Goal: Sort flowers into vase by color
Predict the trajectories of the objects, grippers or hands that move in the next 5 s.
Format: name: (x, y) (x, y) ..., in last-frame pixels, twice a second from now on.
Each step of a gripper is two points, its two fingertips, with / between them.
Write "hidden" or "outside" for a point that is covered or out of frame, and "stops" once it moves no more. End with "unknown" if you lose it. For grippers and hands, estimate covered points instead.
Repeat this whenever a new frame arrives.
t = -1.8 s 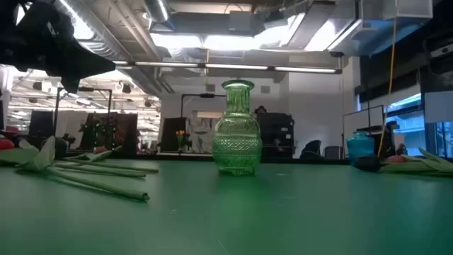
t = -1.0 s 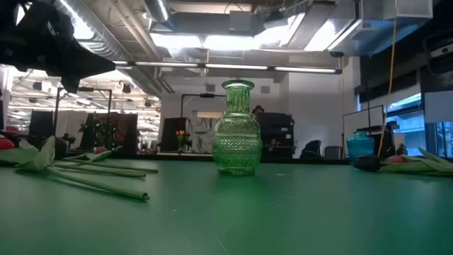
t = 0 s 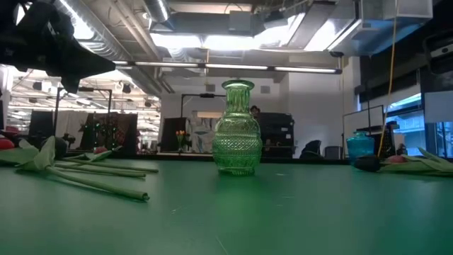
black tulip: (398, 166) (398, 166) (398, 166) (398, 166) (398, 166) (398, 166) (396, 163) (356, 98) (337, 64) (341, 70) (343, 86)
robot's right gripper: outside outside (393, 12)/(393, 12) (353, 42)/(351, 45) (372, 135)/(377, 136) (379, 164)/(383, 162) (382, 172)/(382, 171) (325, 96)/(325, 96) (320, 30)/(321, 30) (333, 50)/(334, 50) (332, 69)/(333, 68)

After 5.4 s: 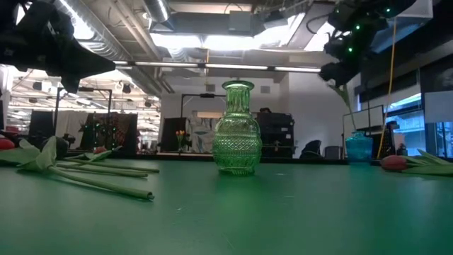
black tulip: (426, 161) (426, 161) (426, 161) (426, 161) (426, 161) (419, 154) (412, 147) (392, 149) (363, 158) (340, 166) (341, 166)
red tulip: (418, 166) (418, 166) (418, 166) (418, 166) (418, 166) (416, 165) (415, 165) (413, 165) (411, 166) stops
robot's right gripper: (337, 88)/(343, 85) (339, 84)/(348, 81) (349, 82)/(354, 85) (415, 144)/(417, 141) (427, 159)/(426, 152) (443, 166)/(442, 163) (411, 145)/(411, 145) (343, 115)/(343, 115) (325, 140)/(324, 140) (321, 160)/(319, 160) (322, 168)/(321, 167)

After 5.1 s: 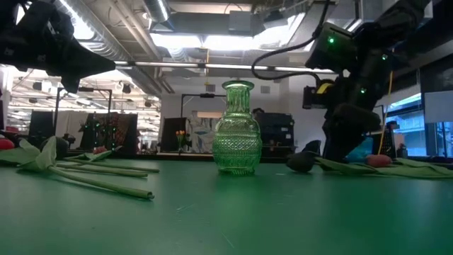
black tulip: (341, 166) (342, 166) (330, 123) (386, 53) (356, 35) (356, 46) (356, 57) (355, 67) (354, 73) (353, 80) (352, 87)
robot's right gripper: (323, 170)/(322, 169) (319, 168)/(319, 168) (302, 139)/(302, 139) (333, 22)/(334, 22) (347, 11)/(347, 11) (356, 21)/(356, 21) (355, 25)/(356, 25) (355, 35)/(355, 35) (354, 42)/(354, 42) (350, 59)/(350, 59) (348, 67)/(349, 67)

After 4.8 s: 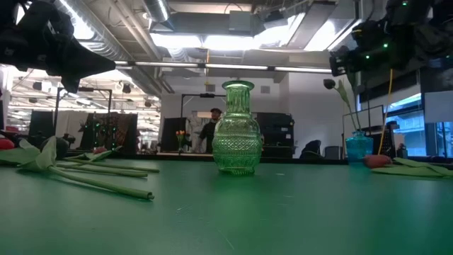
black tulip: (352, 84) (352, 90) (350, 95) (348, 100) (348, 100) (342, 96) stops
robot's right gripper: (347, 64)/(348, 64) (347, 71)/(349, 70) (345, 79)/(352, 77) (338, 88)/(350, 85) (344, 88)/(357, 86) (347, 80)/(358, 81) (359, 71)/(363, 83) (390, 63)/(391, 79) (384, 58)/(379, 75) (428, 65)/(415, 85) outside

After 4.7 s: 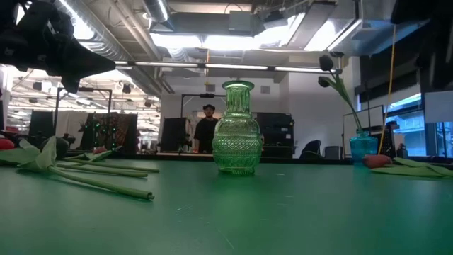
black tulip: hidden hidden hidden hidden hidden hidden (433, 173) (439, 170) (442, 169) (435, 170) (429, 163)
robot's right gripper: outside/(442, 86) outside outside outside outside outside (379, 67)/(379, 70) outside outside outside outside

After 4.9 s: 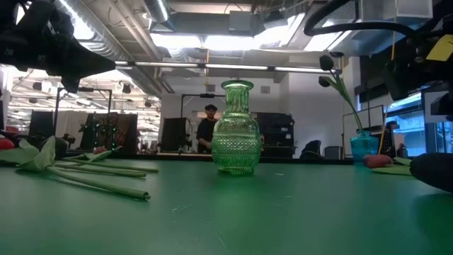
black tulip: (343, 106) (343, 106) (343, 106) (343, 106) (343, 106) (343, 106) (331, 125) (319, 144) (309, 159) stops
black tulip: (342, 94) (342, 94) (342, 94) (342, 94) (342, 94) (342, 94) (319, 117) (296, 140) (277, 158) stops
black tulip: (435, 171) (407, 129) (380, 86) (353, 44) (375, 55) (363, 62) (356, 67) (348, 72) (341, 77) (335, 79) (328, 81)
robot's right gripper: outside (426, 137)/(426, 137) (329, 54)/(329, 55) (339, 14)/(339, 14) (369, 30)/(369, 30) (357, 39)/(358, 39) (345, 52)/(346, 52) (343, 54)/(343, 53) (323, 53)/(323, 53) (298, 45)/(298, 45) (307, 72)/(307, 72)

